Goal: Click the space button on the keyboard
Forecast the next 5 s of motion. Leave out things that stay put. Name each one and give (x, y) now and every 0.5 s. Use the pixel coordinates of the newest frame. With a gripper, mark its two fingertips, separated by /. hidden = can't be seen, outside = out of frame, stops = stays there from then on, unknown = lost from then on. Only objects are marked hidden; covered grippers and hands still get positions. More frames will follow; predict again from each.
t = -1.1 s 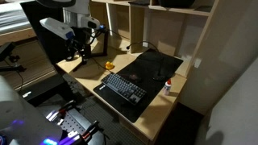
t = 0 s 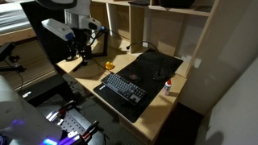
gripper: (86, 65)/(75, 57) (96, 78)/(91, 68) (96, 78)/(91, 68) (104, 89)/(103, 79) (106, 91)/(105, 81) (108, 93)/(109, 83) (108, 95)/(110, 85) (109, 95)/(111, 85) (109, 97)/(112, 87) stops

